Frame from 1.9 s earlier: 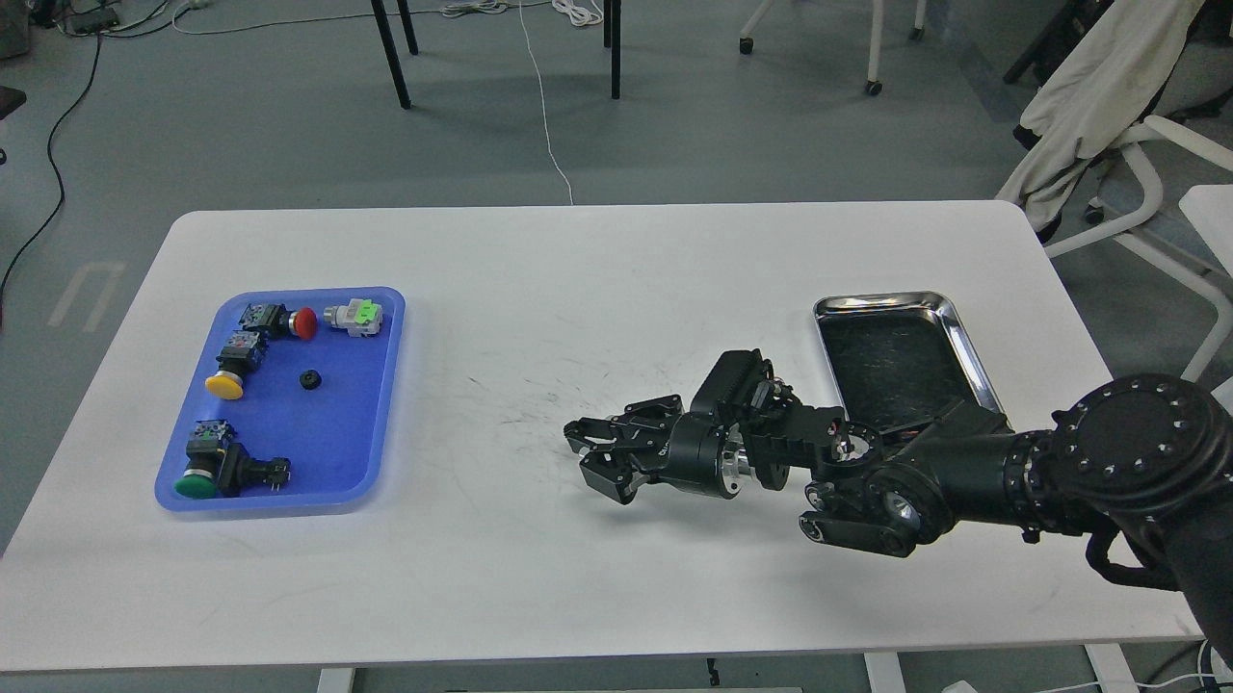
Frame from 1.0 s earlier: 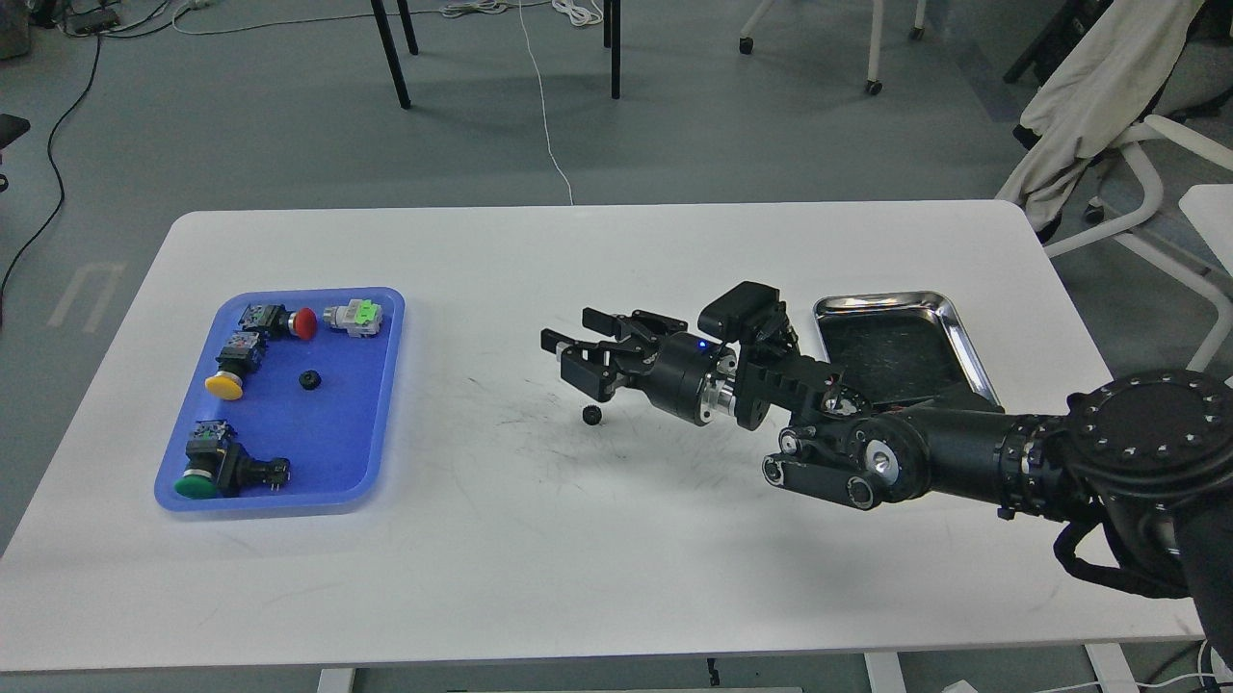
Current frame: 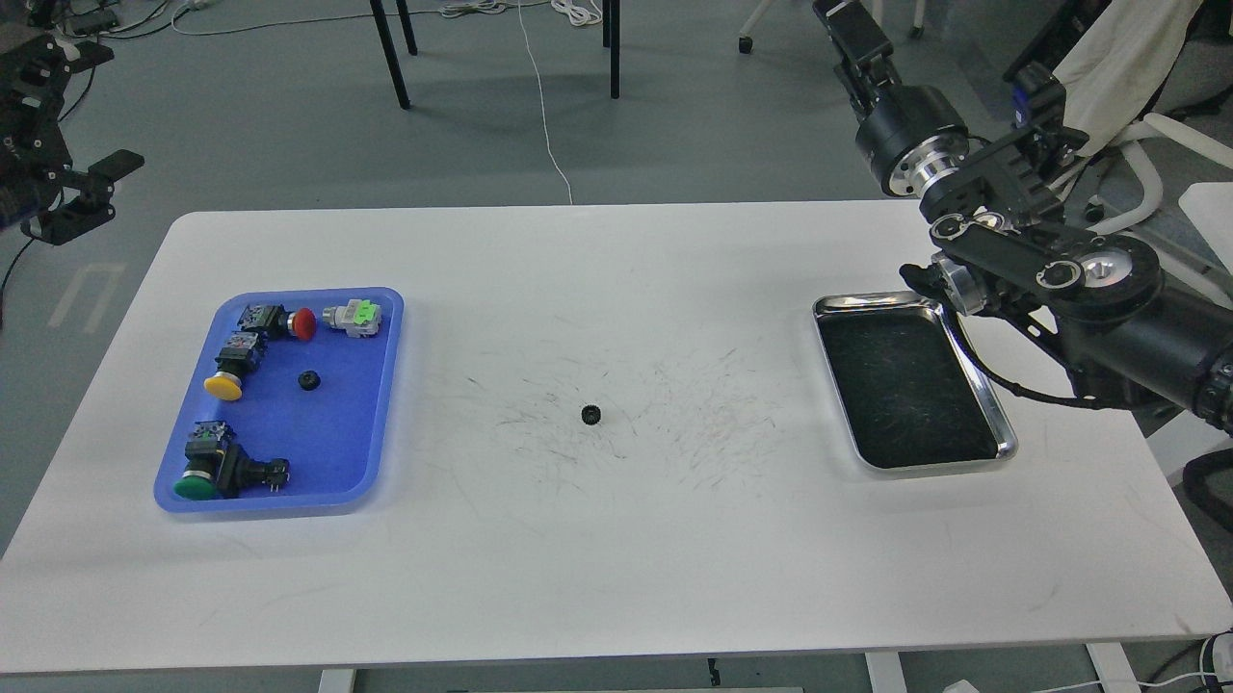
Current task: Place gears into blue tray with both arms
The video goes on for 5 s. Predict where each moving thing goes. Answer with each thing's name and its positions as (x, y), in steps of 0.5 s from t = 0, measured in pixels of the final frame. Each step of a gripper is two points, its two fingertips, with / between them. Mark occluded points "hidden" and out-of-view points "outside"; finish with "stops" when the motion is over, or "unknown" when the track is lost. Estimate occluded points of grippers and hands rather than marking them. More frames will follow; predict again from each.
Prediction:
robot's left gripper: (97, 53)/(130, 151) (140, 29)/(166, 126) (242, 79)/(240, 161) (439, 235)/(402, 282) (545, 308)/(493, 331) (650, 375)/(590, 369) (676, 405)/(621, 369) (647, 458)/(603, 405) (628, 465)/(592, 408) (617, 467)/(582, 411) (613, 444)/(579, 390)
robot's right gripper: (828, 4)/(845, 63) (859, 5)/(869, 68) outside/(945, 74) (999, 3)/(990, 79) (1042, 4)/(1022, 85) (1069, 17)/(1027, 101) (1094, 36)/(1047, 118) (1088, 40)/(1041, 122) (1099, 74)/(1039, 153) (1102, 83)/(1037, 159) (1111, 102)/(1041, 174)

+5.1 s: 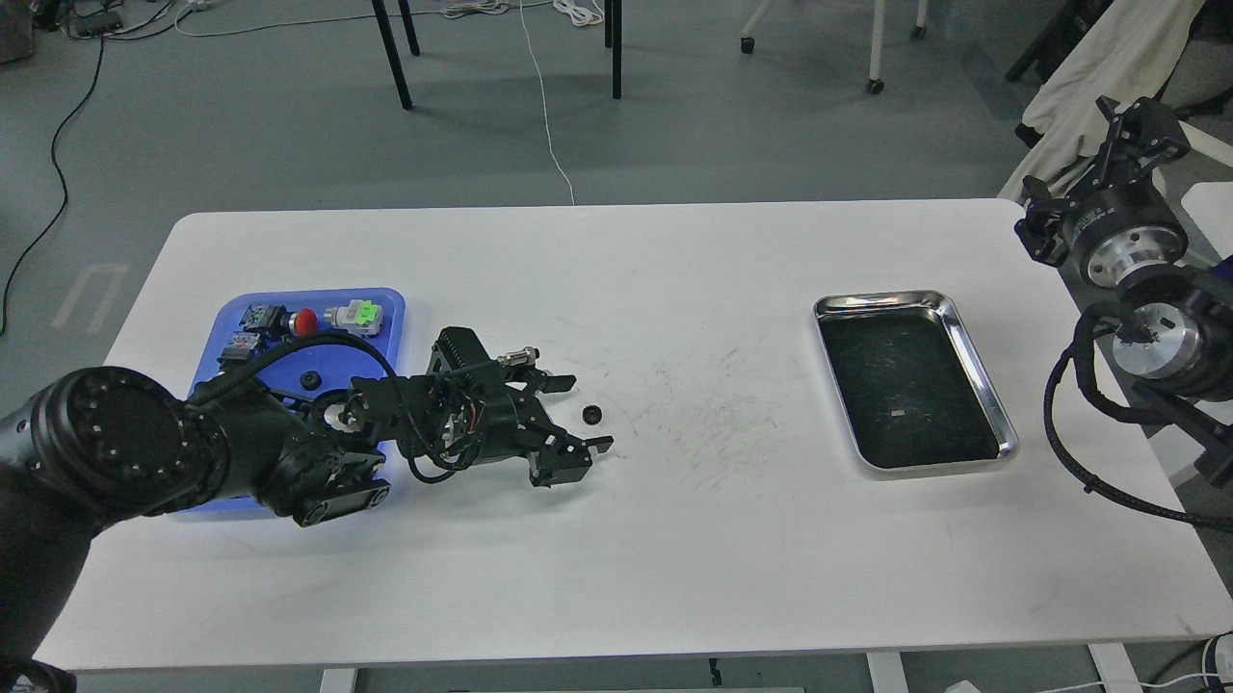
small black gear: (591, 414) (591, 414) (589, 411) (588, 410) (588, 410) (588, 410) (587, 409) (580, 403) (530, 389) (440, 403) (349, 416)
robot's left gripper: (611, 439)/(578, 388) (609, 431)/(584, 392) (597, 418)/(571, 379) (592, 425)/(568, 391) (607, 421)/(582, 387) (606, 421)/(585, 396) (602, 417)/(588, 400) (595, 410)/(590, 405) (521, 341)/(517, 337) (362, 351)/(357, 348) (314, 416)/(309, 413)
robot's right gripper: (1110, 103)/(1040, 175) (1110, 109)/(1041, 181) (1118, 119)/(1050, 190) (1117, 124)/(1051, 195) (1121, 132)/(1056, 202) (1115, 136)/(1053, 206) (1112, 145)/(1052, 215) (1116, 153)/(1057, 222) (1101, 162)/(1045, 230) (1089, 163)/(1035, 232) (1084, 167)/(1033, 235)

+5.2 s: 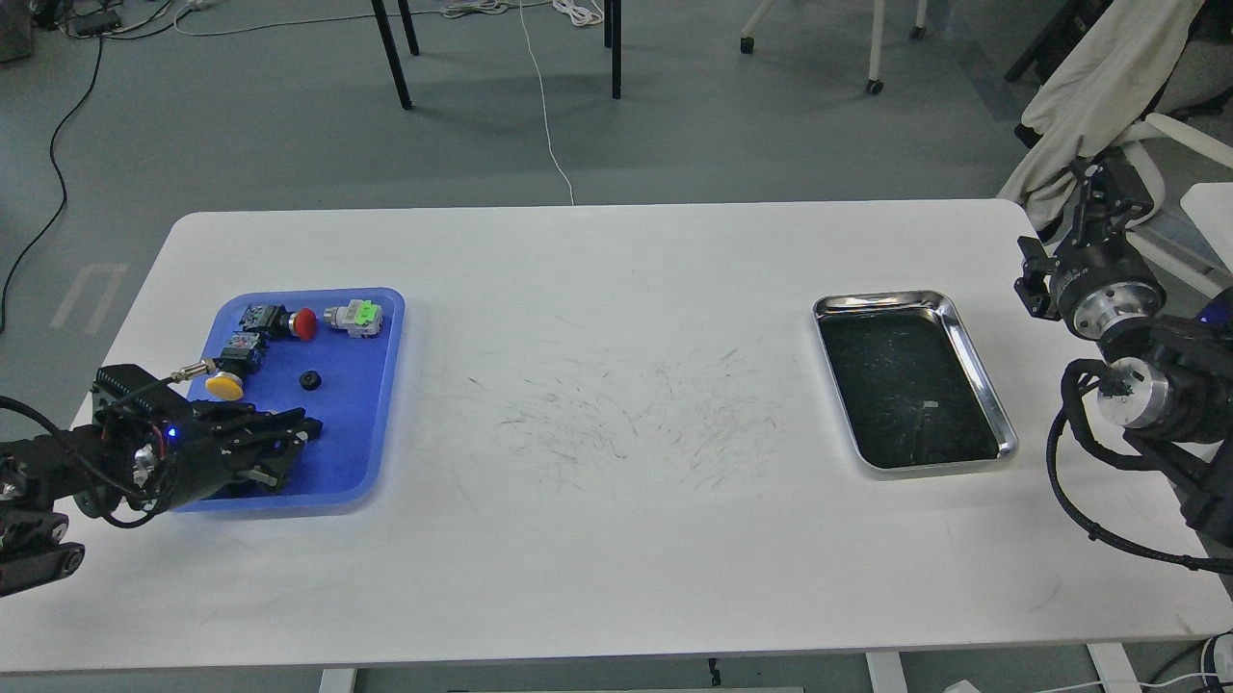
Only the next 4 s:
robot's left gripper: (317, 423)/(310, 418) (315, 393)/(281, 375) (301, 346)/(251, 327) (228, 144)/(169, 161) (210, 45)/(200, 109) (258, 44)/(254, 111) (297, 10)/(310, 86) (345, 16)/(365, 93) (362, 43)/(382, 122)
robot's right gripper: (1082, 167)/(1031, 235) (1080, 167)/(1030, 236) (1071, 167)/(1022, 236) (1067, 155)/(1018, 225) (1042, 125)/(993, 198) (1030, 119)/(979, 194) (1049, 98)/(993, 175) (1066, 78)/(1005, 156) (1095, 64)/(1024, 143)

